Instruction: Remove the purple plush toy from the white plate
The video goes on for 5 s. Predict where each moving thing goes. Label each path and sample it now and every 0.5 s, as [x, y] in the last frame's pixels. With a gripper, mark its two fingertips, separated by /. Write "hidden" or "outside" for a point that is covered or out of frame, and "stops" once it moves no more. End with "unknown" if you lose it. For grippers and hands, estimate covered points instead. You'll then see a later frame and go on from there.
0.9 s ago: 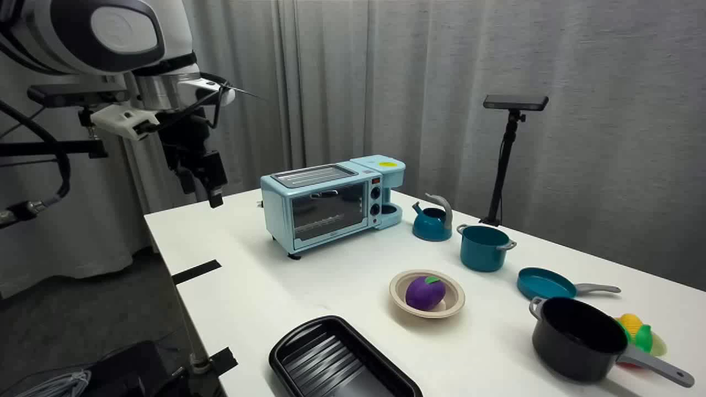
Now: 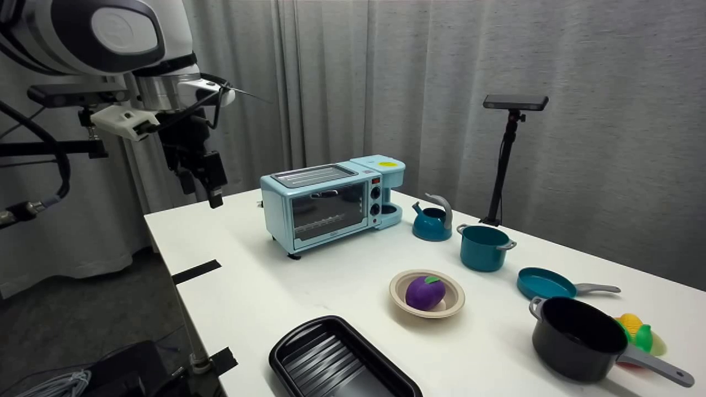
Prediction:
purple plush eggplant: [425, 292] [425, 292] [425, 292] [425, 292] [425, 292] [425, 292] [431, 298] [432, 298] [435, 298] [443, 283] [461, 250]
gripper: [217, 204]/[192, 192] [230, 207]/[205, 195] [297, 211]/[269, 195] [349, 222]/[322, 204] [378, 245]/[353, 226] [404, 271]/[379, 250] [424, 300]/[399, 278] [432, 306]/[408, 284] [434, 319]/[417, 301] [441, 302]/[433, 294] [460, 258]/[453, 253]

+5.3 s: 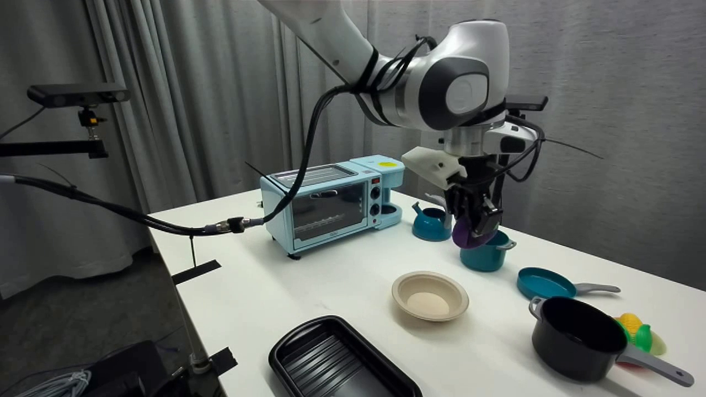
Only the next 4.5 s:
purple plush eggplant: [473, 232] [494, 277] [509, 378] hidden hidden hidden hidden hidden hidden hidden
gripper: [472, 245]/[466, 240] [494, 291]/[486, 282] outside/[498, 383] outside outside outside/[486, 385] outside/[497, 354] outside/[496, 348] stops

